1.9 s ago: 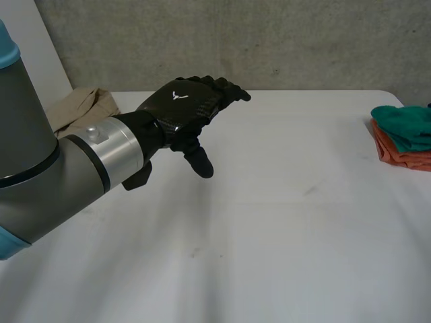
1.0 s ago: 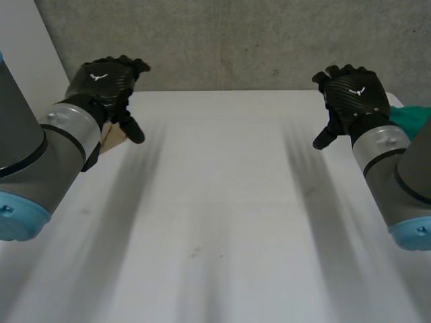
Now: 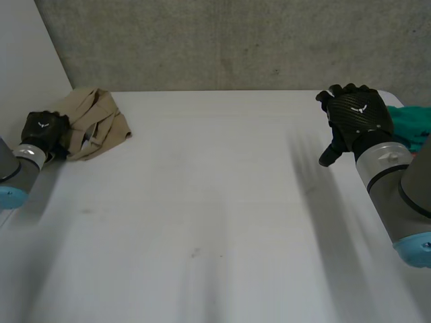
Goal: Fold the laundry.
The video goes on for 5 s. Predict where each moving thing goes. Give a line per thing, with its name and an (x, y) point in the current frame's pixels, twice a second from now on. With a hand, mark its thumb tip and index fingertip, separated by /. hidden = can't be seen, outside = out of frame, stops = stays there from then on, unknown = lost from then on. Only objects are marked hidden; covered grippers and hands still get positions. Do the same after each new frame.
khaki shorts: (83, 125) (164, 172) (213, 201) (213, 201) (213, 187) (209, 194) (207, 208) (207, 209) (207, 209) (205, 206) (194, 189)
left robot hand: (65, 153)/(69, 128) (189, 175)/(203, 121) (240, 186)/(257, 119) (188, 196)/(197, 153) (159, 174)/(161, 152) (159, 140)/(160, 123) (167, 155)/(175, 114) (180, 175)/(189, 128) (191, 187)/(196, 156) (197, 191)/(200, 172) (180, 166)/(188, 144)
right robot hand: (323, 163)/(318, 98) (336, 154)/(331, 89) (335, 158)/(328, 96) (307, 196)/(296, 149) (305, 182)/(294, 153) (317, 180)/(298, 155) (321, 191)/(295, 147) (310, 182)/(287, 137) (286, 181)/(268, 151) (268, 178)/(253, 156) (276, 166)/(256, 128)

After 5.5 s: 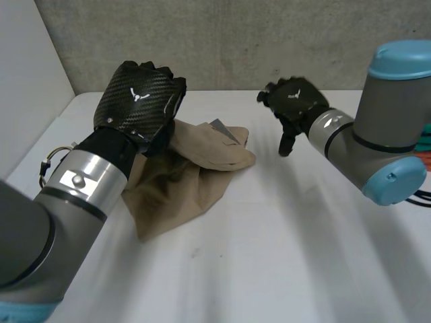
khaki shorts: (183, 173) (178, 179) (174, 184) (178, 181) (199, 174) (229, 168) (232, 167) (235, 166) (237, 165) (240, 164) (242, 164)
left robot hand: (164, 141)/(176, 116) (148, 178)/(154, 144) (132, 215)/(131, 173) (137, 197)/(137, 168) (142, 168)/(147, 145) (147, 150)/(158, 123) (147, 172)/(159, 141) (147, 194)/(160, 159) (146, 226)/(154, 196) (162, 225)/(169, 194) (177, 208)/(182, 178)
right robot hand: (284, 153)/(259, 100) (267, 168)/(242, 122) (250, 183)/(225, 145) (247, 159)/(227, 132) (274, 137)/(253, 113) (316, 135)/(292, 106) (316, 163)/(294, 134) (315, 192)/(296, 161) (317, 208)/(302, 178) (317, 213)/(301, 182) (316, 216)/(299, 183)

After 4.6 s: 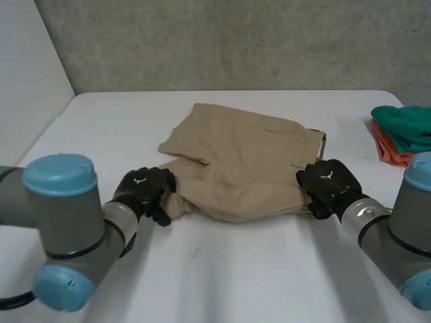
khaki shorts: (240, 164) (242, 164) (240, 166) (238, 178) (240, 212) (242, 183) (240, 184) (240, 184) (261, 186) (251, 192) (241, 197)
left robot hand: (166, 223)/(173, 190) (180, 204)/(185, 175) (159, 210)/(170, 182) (144, 226)/(162, 197) (154, 246)/(177, 212) (169, 149)/(177, 121) (153, 137)/(164, 71) (169, 189)/(178, 124) (166, 191)/(176, 126) (178, 203)/(188, 142) (190, 214)/(200, 158)
right robot hand: (317, 215)/(300, 183) (316, 216)/(299, 183) (323, 216)/(302, 185) (331, 224)/(305, 194) (335, 235)/(305, 205) (315, 163)/(300, 135) (340, 141)/(327, 87) (325, 227)/(309, 184) (387, 183)/(375, 155) (346, 194)/(330, 160) (305, 206)/(286, 165)

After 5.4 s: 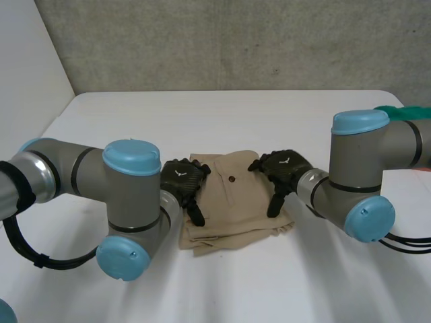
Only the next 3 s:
khaki shorts: (233, 201) (233, 201) (233, 201) (229, 192) (234, 187) (238, 172) (314, 133)
left robot hand: (200, 223)/(209, 171) (197, 167)/(230, 94) (198, 157)/(235, 80) (196, 157)/(233, 80) (196, 157)/(232, 81) (196, 159)/(233, 83) (198, 161)/(235, 86)
right robot hand: (272, 215)/(250, 169) (265, 230)/(238, 170) (251, 235)/(229, 182) (243, 212)/(225, 170) (256, 205)/(237, 168) (262, 186)/(244, 153) (335, 135)/(321, 105)

